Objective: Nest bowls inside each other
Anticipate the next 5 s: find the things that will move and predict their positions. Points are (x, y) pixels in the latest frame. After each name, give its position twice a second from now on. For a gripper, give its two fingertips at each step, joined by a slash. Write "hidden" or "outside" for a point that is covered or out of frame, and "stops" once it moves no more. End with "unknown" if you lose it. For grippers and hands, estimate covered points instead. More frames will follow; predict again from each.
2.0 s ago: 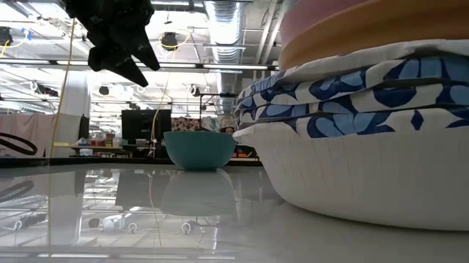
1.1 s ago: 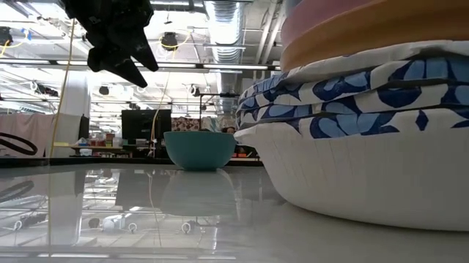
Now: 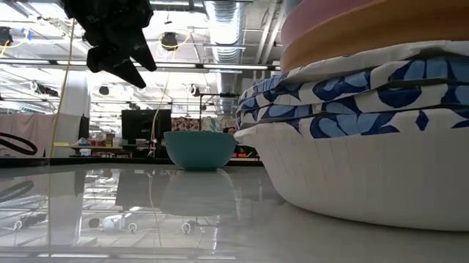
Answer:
red bowl: hidden hidden hidden hidden hidden hidden (284, 39) (289, 0) hidden hidden hidden
robot's right gripper: (359, 90)/(361, 90) (349, 123)/(358, 121) (348, 147)/(359, 144) (352, 168)/(360, 165) (357, 164)/(357, 164) (304, 112)/(304, 112) (289, 46)/(289, 46) outside outside outside outside

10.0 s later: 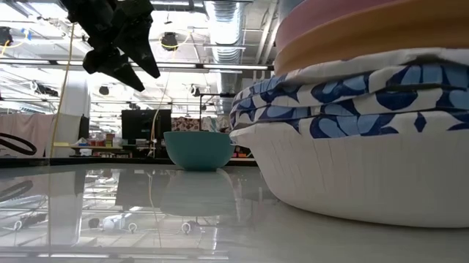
teal bowl: (199, 150) (199, 150) (199, 150) (200, 150) (203, 149) (206, 149) (219, 119) (240, 71) (261, 22) hidden hidden
robot's left gripper: (145, 89)/(159, 77) (145, 89)/(159, 76) (154, 83)/(164, 70) (156, 81)/(168, 67) (150, 86)/(164, 72) (148, 87)/(162, 74) stops
robot's right gripper: outside outside (326, 4)/(326, 4) (257, 56)/(256, 57) (227, 120)/(221, 117) (223, 157)/(219, 151) (226, 161)/(225, 160) (227, 129)/(227, 129) (260, 37)/(260, 37) outside outside

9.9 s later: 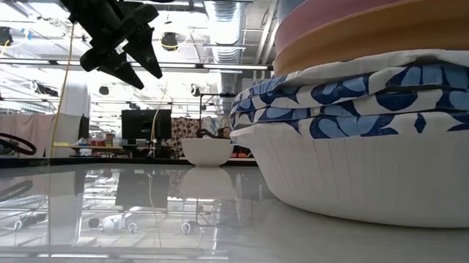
white bowl: (207, 151) (207, 151) (207, 151) (207, 151) (207, 151) (207, 151) (208, 151) (224, 137) (234, 63) hidden hidden
robot's left gripper: (145, 86)/(162, 77) (145, 87)/(162, 77) (144, 89)/(162, 75) (143, 76)/(160, 61) (135, 85)/(152, 73) (126, 90)/(143, 80) stops
robot's right gripper: outside outside (291, 17)/(291, 17) (246, 29)/(247, 31) (213, 77)/(218, 79) (203, 130)/(210, 127) (203, 158)/(209, 155) (212, 138)/(212, 138) (230, 59)/(230, 59) outside outside

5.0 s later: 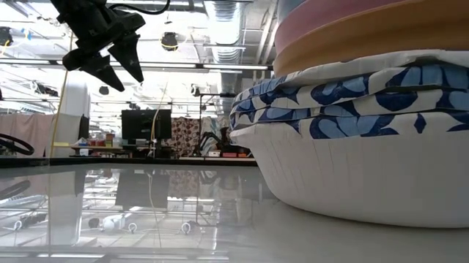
robot's left gripper: (125, 89)/(143, 81) (125, 89)/(143, 81) (125, 89)/(143, 81) (128, 96)/(147, 88) (132, 94)/(150, 86) stops

